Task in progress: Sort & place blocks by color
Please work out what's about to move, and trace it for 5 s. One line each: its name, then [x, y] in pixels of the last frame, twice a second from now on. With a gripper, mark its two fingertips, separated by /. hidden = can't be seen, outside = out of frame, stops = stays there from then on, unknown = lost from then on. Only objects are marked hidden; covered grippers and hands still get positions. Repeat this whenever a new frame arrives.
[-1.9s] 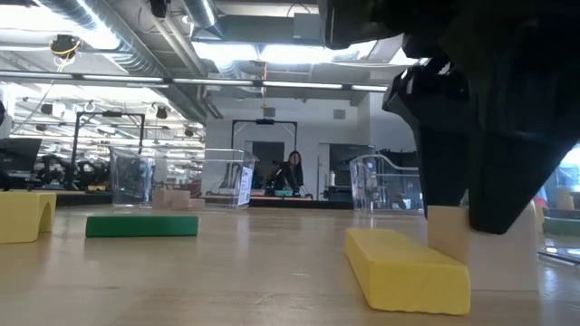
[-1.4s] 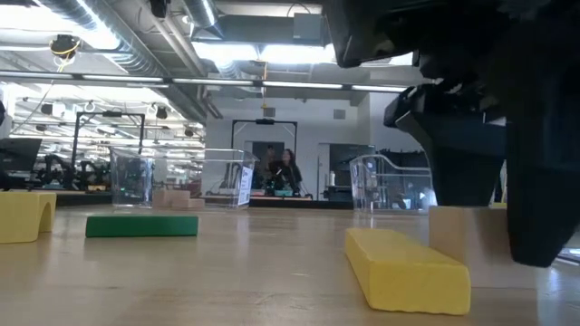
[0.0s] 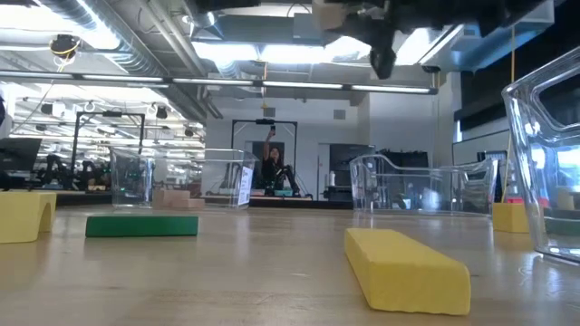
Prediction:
natural wood cube: [330, 13] [308, 4] hidden hidden hidden [199, 4] [201, 43] [204, 93] [207, 142] stops
robot's left gripper: [262, 2]/outside outside/[309, 3] [310, 3]/[312, 4] [307, 4]/[308, 2] [242, 16]/[242, 11] [208, 5]/outside [213, 20]/[213, 10] [217, 125]/[222, 118] [210, 148]/[217, 143] stops
robot's right gripper: [324, 0]/[323, 23] outside/[306, 13] outside/[298, 10] outside/[298, 13] outside/[338, 31] outside outside outside outside/[354, 10] outside/[358, 29] outside/[358, 33]

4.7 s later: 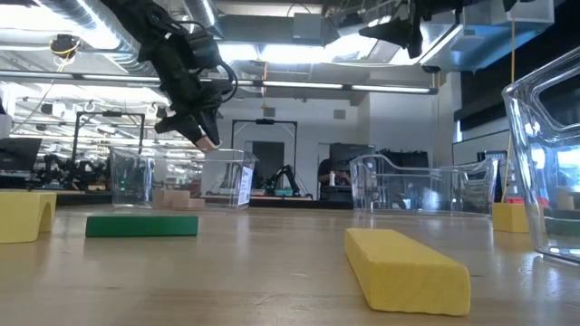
natural wood cube: [206, 143] [205, 144] [200, 160] [186, 179] [170, 191] [164, 198] stops
clear plastic bin with label: [182, 178] [182, 178] [182, 178] [182, 178] [165, 178] [155, 177] stops
natural wood block: [170, 199] [170, 199] [170, 199] [170, 199] [144, 199] [129, 198] stops
robot's left gripper: [207, 149]/[216, 144] [205, 150]/[214, 145] [201, 166]/[211, 162] [183, 184]/[194, 181] [152, 199]/[164, 198] [153, 198]/[174, 195] [188, 118]/[204, 105] [218, 5]/outside outside [218, 1]/outside [218, 5]/outside
robot's right gripper: outside/[358, 32] outside/[359, 35] [357, 17]/[365, 55] [357, 22]/[367, 58] [357, 22]/[367, 58] [357, 22]/[367, 58] [356, 18]/[365, 54] outside/[356, 27] outside/[355, 20] [486, 112]/[466, 130] [531, 184]/[489, 188]

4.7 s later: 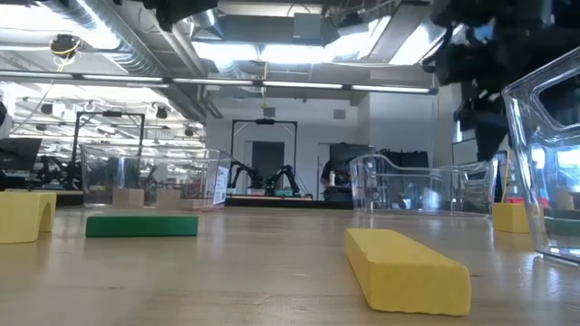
yellow cube: [515, 217] [515, 217] [460, 179] [404, 141] [318, 33] [316, 31] [353, 60] [427, 138] [440, 179] [452, 191] [449, 192]
clear plastic bin: [423, 186] [423, 186] [423, 186] [423, 186] [423, 186] [423, 186] [423, 186] [423, 186] [423, 186] [428, 174] [416, 168]
robot's left gripper: [218, 3]/outside [217, 6]/outside [217, 7]/outside [217, 6]/outside [223, 5]/outside [225, 10]/outside stops
robot's right gripper: [515, 150]/[485, 162] [521, 189]/[482, 190] [538, 234]/[493, 226] [453, 180]/[443, 182] [304, 30]/[308, 45] [304, 29]/[307, 44] [344, 63]/[350, 69] [417, 145]/[428, 147] [427, 183]/[440, 185] [439, 196]/[452, 198] [437, 196]/[451, 198]

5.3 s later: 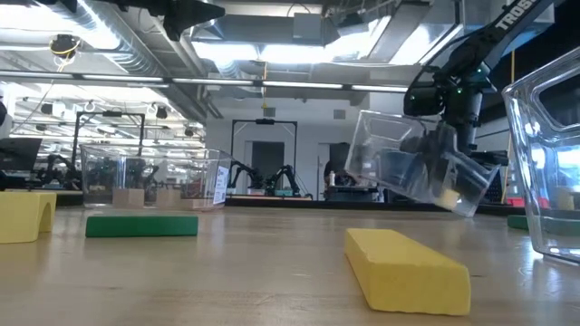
yellow cube: [448, 198] [443, 203] [448, 207] [452, 207] [452, 207] [451, 207] [439, 207] stops
clear plastic bin: [418, 164] [413, 176] [412, 183] [413, 184] [413, 184] [412, 184] [403, 185] stops
robot's right gripper: [434, 195]/[453, 198] [432, 193]/[450, 197] [425, 179]/[443, 185] [383, 114]/[393, 127] [403, 76]/[403, 77] [418, 167]/[418, 167] [373, 158]/[373, 158] [371, 42]/[371, 42] outside stops

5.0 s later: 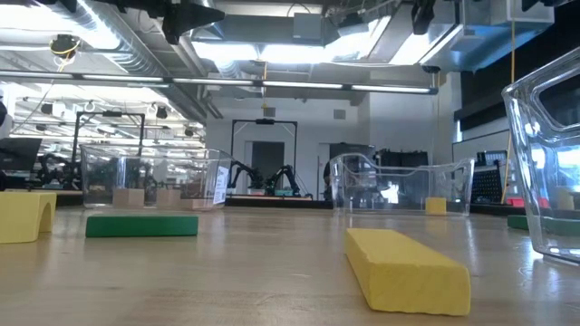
yellow arch block: [24, 216] [24, 216] [24, 216] [24, 216] [26, 216] [31, 216] [31, 216] [69, 166] [159, 66] [214, 26] [233, 59]
flat green block: [142, 225] [142, 225] [142, 225] [142, 225] [142, 225] [142, 225] [142, 225] [170, 224] [188, 224] stops
robot's left gripper: [225, 16]/outside [225, 15]/outside [172, 23]/outside [84, 98]/outside [66, 177]/outside [83, 207]/outside [83, 221]/outside [103, 202]/[70, 204] [173, 73]/[164, 66] [213, 46]/[211, 38] [230, 84]/[229, 77]
robot's right gripper: outside outside outside outside outside outside outside outside outside outside [305, 9]/[306, 36]

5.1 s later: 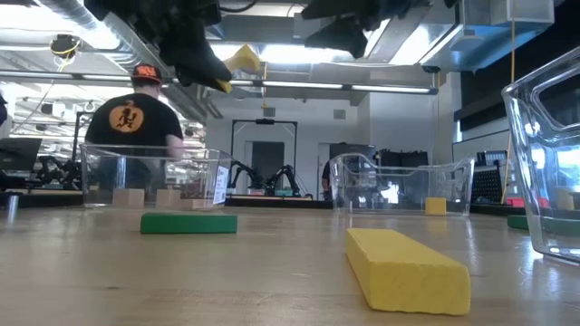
yellow arch block: [237, 67] [245, 60] [250, 55] [271, 62] [271, 61] [281, 63] [328, 65] [362, 28] stops
robot's left gripper: [232, 88]/[232, 80] [242, 81]/[241, 72] [247, 77]/[246, 70] [267, 83]/[266, 76] [269, 79]/[269, 72] [269, 79]/[270, 69] [247, 52]/[248, 36] [250, 32]/[250, 14] [250, 33]/[250, 13] [254, 21]/[253, 0] [254, 14]/outside
robot's right gripper: [302, 18]/[304, 45] [292, 22]/[293, 49] [282, 29]/[282, 51] [271, 41]/[274, 61] [271, 44]/[274, 59] [277, 45]/[278, 56] [329, 54]/[330, 60] [369, 31]/[371, 36] [372, 63]/[373, 69] [355, 29]/[359, 36] [368, 44]/[372, 51]

